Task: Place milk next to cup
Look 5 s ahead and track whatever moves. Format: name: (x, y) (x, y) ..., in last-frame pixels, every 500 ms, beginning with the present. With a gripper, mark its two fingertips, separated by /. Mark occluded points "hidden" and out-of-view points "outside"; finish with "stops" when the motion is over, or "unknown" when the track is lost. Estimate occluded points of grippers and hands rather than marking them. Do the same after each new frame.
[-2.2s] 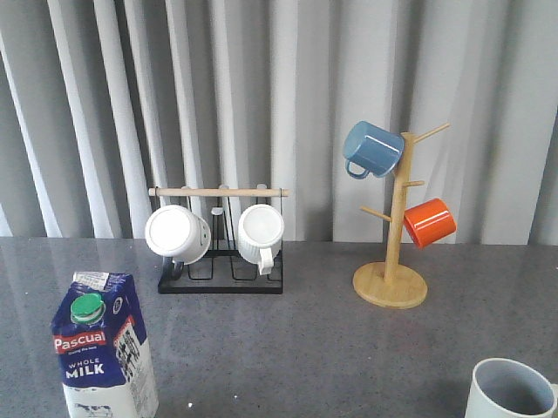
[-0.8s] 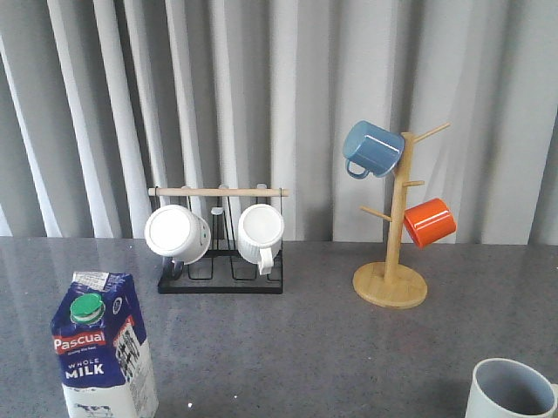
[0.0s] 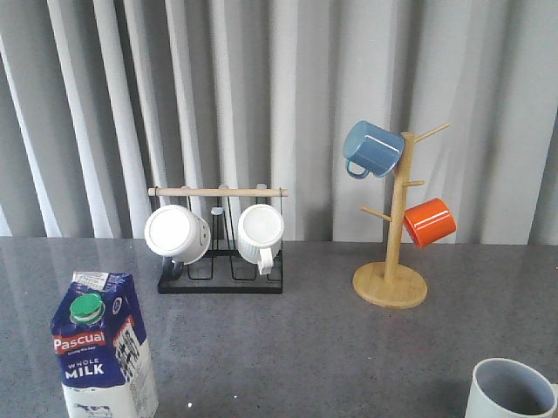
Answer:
white HOME mug: (514, 404) (514, 404) (514, 404) (514, 404) (514, 404) (514, 404) (514, 404) (514, 404) (514, 404) (517, 403) (486, 383)
robot's right gripper: outside outside outside outside outside outside outside outside outside outside (543, 391)/(545, 391)

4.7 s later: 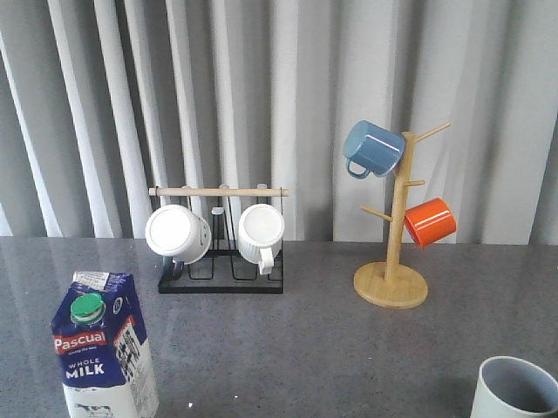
white HOME mug: (519, 402) (465, 371) (372, 362) (361, 372) stops
robot's left gripper: outside outside outside outside outside outside outside outside outside outside (57, 284)/(108, 284)
robot's right gripper: (555, 416)/outside (495, 364)/(497, 364) (403, 356)/(405, 356) (393, 375)/(397, 374) (401, 389)/(424, 387) (454, 342)/(480, 335) outside outside stops

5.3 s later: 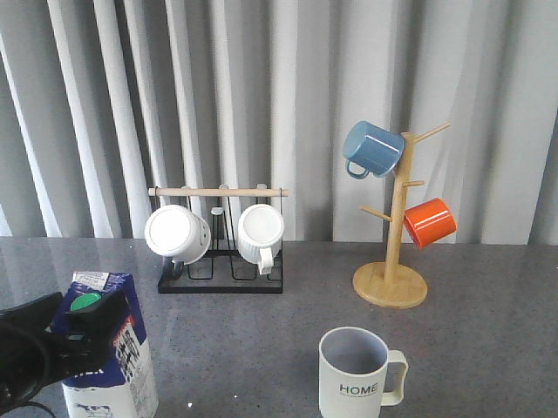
blue and white milk carton: (106, 351) (106, 351) (111, 349) (132, 331) (173, 297) (254, 312) (273, 337) (273, 347) stops
robot's left gripper: (76, 302)/(119, 302) (85, 310)/(127, 311) (100, 323)/(131, 323) (103, 322)/(129, 322) (153, 246)/(182, 250) (246, 275)/(280, 275) (262, 316)/(294, 316) (264, 320)/(295, 320) (261, 320)/(297, 320) (243, 289)/(307, 289) (186, 125)/(188, 125)

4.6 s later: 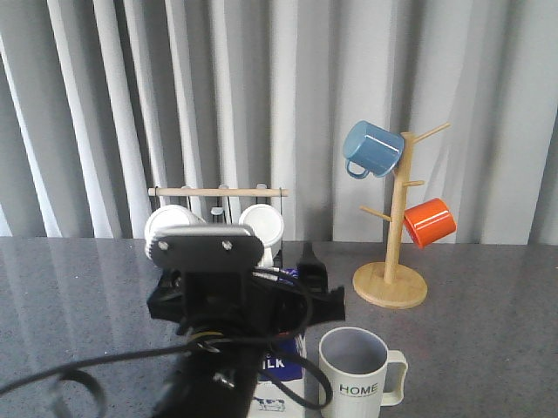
robot's left gripper: (237, 255)/(300, 253) (154, 100)/(155, 100) (204, 62)/(204, 62) (138, 332)/(138, 332) outside outside outside stops

